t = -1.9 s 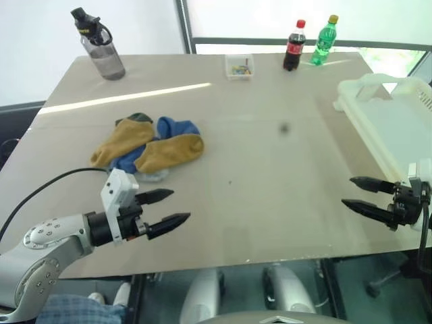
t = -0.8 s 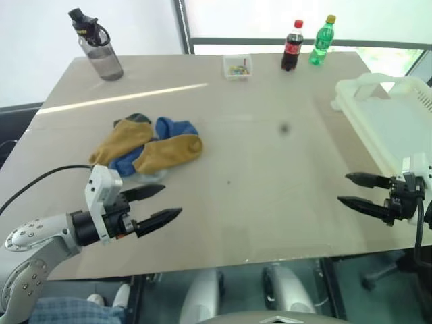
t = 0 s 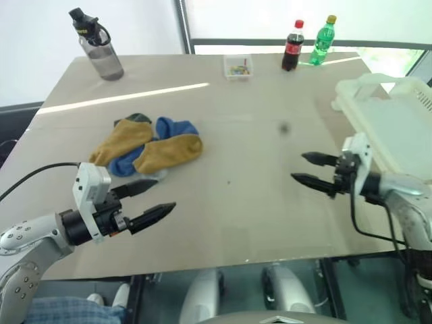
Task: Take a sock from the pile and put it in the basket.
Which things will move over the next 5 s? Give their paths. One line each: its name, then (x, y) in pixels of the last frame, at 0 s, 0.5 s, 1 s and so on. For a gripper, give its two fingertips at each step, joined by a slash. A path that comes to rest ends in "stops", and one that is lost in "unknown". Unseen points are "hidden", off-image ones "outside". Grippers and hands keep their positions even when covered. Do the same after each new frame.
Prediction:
mustard yellow sock: (168, 153) (164, 154) (160, 155) (157, 157) (166, 153) (163, 153) (169, 153) (172, 152) (187, 154) (225, 159) (237, 171)
mustard yellow sock: (121, 142) (116, 144) (111, 146) (108, 148) (118, 143) (115, 144) (122, 142) stops
blue sock: (134, 158) (129, 160) (125, 162) (121, 164) (131, 159) (128, 160) (134, 157) stops
bunched blue sock: (177, 132) (173, 133) (169, 134) (165, 135) (175, 132) (172, 132) (178, 132) stops
dark green sock: (132, 126) (127, 128) (123, 129) (119, 131) (130, 127) (126, 128) (133, 126) stops
light grey sock: (142, 168) (137, 170) (133, 171) (130, 173) (140, 169) (137, 170) (142, 167) stops
left gripper: (159, 181)/(176, 203) (129, 184)/(156, 202) (105, 196)/(140, 210) (103, 200)/(138, 215) (129, 189)/(158, 205) (181, 164)/(207, 171) (193, 150)/(223, 152) (195, 147)/(212, 149) (213, 149)/(221, 151) (253, 157)/(258, 158) (235, 160)/(238, 162)
right gripper: (301, 155)/(290, 174) (255, 149)/(243, 166) (216, 138)/(200, 151) (210, 138)/(196, 152) (234, 143)/(227, 165) (299, 150)/(290, 171) (308, 153)/(296, 173) (313, 152)/(300, 173) (315, 152)/(302, 173) (326, 151)/(311, 173) (336, 150)/(321, 171)

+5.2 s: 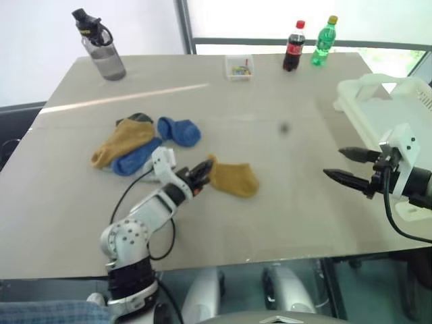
mustard yellow sock: (232, 178) (233, 181) (232, 183) (232, 184) (233, 184) (239, 185) (247, 186) (267, 185) stops
left gripper: (211, 160)/(213, 163) (205, 174)/(211, 177) (197, 179)/(211, 182) (194, 179)/(209, 184) (196, 178)/(210, 183) (217, 185)/(234, 192) (219, 187)/(235, 194) (223, 191)/(236, 199) (223, 190)/(236, 198) (223, 184)/(236, 191) (220, 181)/(233, 188)
right gripper: (338, 150)/(323, 170) (327, 154)/(313, 175) (315, 162)/(304, 184) (291, 167)/(280, 189) (266, 167)/(256, 188) (272, 170)/(264, 190) (275, 186)/(271, 192) (296, 181)/(291, 189) (296, 176)/(291, 193) (279, 155)/(273, 171) (262, 161)/(256, 178)

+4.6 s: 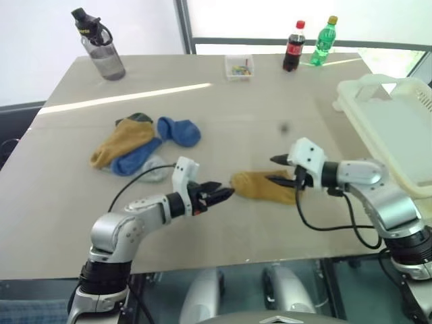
mustard yellow sock: (123, 142) (123, 142) (123, 142) (123, 142) (123, 142) (123, 142) (123, 142) (125, 141) (128, 140) (130, 139) (156, 146)
blue sock: (136, 157) (136, 157) (136, 157) (136, 157) (136, 157) (136, 157) (136, 157) (139, 156) (142, 155) (144, 155) (167, 167)
bunched blue sock: (179, 132) (179, 132) (179, 132) (179, 132) (179, 132) (179, 132) (179, 132) (179, 132) (179, 131) (180, 131) (194, 132)
dark green sock: (134, 126) (134, 126) (134, 126) (134, 126) (134, 126) (134, 126) (134, 126) (138, 124) (142, 124) (143, 124) (152, 129)
light grey sock: (145, 167) (145, 167) (145, 167) (145, 167) (145, 167) (145, 167) (145, 167) (146, 167) (146, 168) (146, 169) (163, 184)
left gripper: (222, 184)/(235, 190) (219, 181)/(232, 187) (216, 178)/(229, 184) (216, 178)/(229, 184) (208, 178)/(222, 185) (182, 162)/(198, 169) (148, 140)/(164, 143) (142, 133)/(157, 136) (147, 136)/(158, 139) (147, 137)/(153, 139) (173, 148)/(178, 150)
right gripper: (270, 159)/(264, 176) (260, 161)/(254, 179) (249, 164)/(244, 181) (250, 168)/(245, 185) (256, 157)/(249, 174) (272, 148)/(265, 166) (280, 143)/(273, 161) (282, 143)/(275, 160) (284, 144)/(276, 161) stops

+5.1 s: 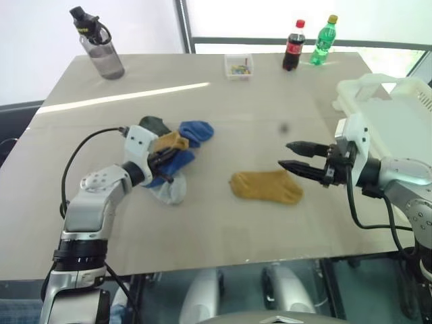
mustard yellow sock: (159, 146) (181, 146) (217, 150) (252, 148) (261, 151) (269, 154) (270, 154) (269, 154) (269, 154) (269, 154) (268, 162)
blue sock: (169, 167) (177, 169) (174, 167) (180, 163) (182, 159) stops
bunched blue sock: (196, 132) (200, 135) (200, 136) (203, 134) stops
light grey sock: (165, 186) (170, 189) (168, 178) (173, 169) (177, 170) (181, 171) stops
left gripper: (175, 148)/(180, 150) (198, 147)/(203, 150) (233, 149)/(238, 151) (267, 146)/(272, 148) (254, 143)/(263, 146) (240, 140)/(254, 145) (239, 146)/(247, 150) (241, 148)/(245, 151) (239, 149)/(242, 151) (240, 151)/(243, 153) (239, 159)/(241, 161)
right gripper: (286, 145)/(277, 162) (286, 145)/(278, 162) (287, 144)/(279, 160) (289, 143)/(280, 159) (300, 146)/(290, 158) (311, 149)/(299, 157) (305, 152)/(293, 158) (302, 156)/(290, 160) (301, 156)/(290, 160) (297, 157)/(291, 159) (296, 159)/(291, 161)

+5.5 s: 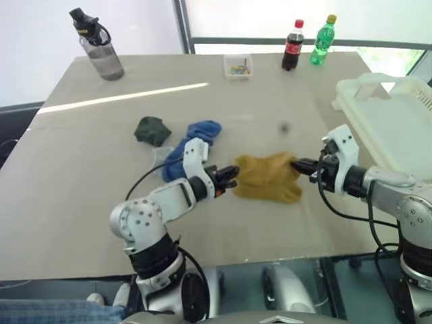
mustard yellow sock: (267, 186) (267, 186) (267, 186) (267, 186) (267, 186) (267, 186) (267, 186) (268, 187) (272, 187) (276, 187) (278, 187)
mustard yellow sock: (267, 169) (267, 180) (267, 183) (268, 185) (268, 185) (267, 185) (267, 185) (268, 185) (272, 185) (276, 185) (277, 185)
left gripper: (237, 167)/(240, 169) (237, 179)/(239, 181) (237, 181)/(240, 183) (237, 181)/(239, 183) (234, 181)/(237, 183) (231, 180)/(234, 182) (231, 178)/(234, 180) (250, 179)/(253, 181) (259, 175)/(262, 177) (265, 173)/(267, 175) (267, 176)/(269, 178)
right gripper: (296, 160)/(290, 163) (298, 171)/(293, 174) (299, 177)/(294, 180) (307, 180)/(296, 188) (299, 182)/(286, 190) (285, 183)/(273, 191) (275, 184)/(263, 192) stops

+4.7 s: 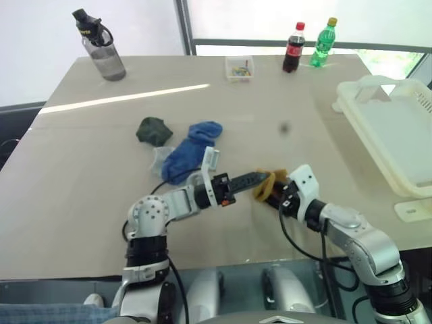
left gripper: (267, 174)/(269, 176) (268, 176)/(270, 178) (271, 175)/(273, 177) (272, 176)/(274, 178) (279, 178)/(281, 180) (286, 181)/(288, 183) (291, 183)/(293, 185) (288, 186)/(290, 188) (283, 185)/(285, 187) (268, 164)/(272, 174) (245, 132)/(251, 155)
right gripper: (271, 183)/(260, 194) (275, 179)/(264, 191) (280, 175)/(270, 188) (287, 171)/(276, 184) (293, 171)/(282, 182) (300, 170)/(288, 181) (302, 169)/(289, 180) (294, 171)/(283, 181) (297, 175)/(285, 184) (297, 179)/(285, 185) (296, 182)/(283, 186)

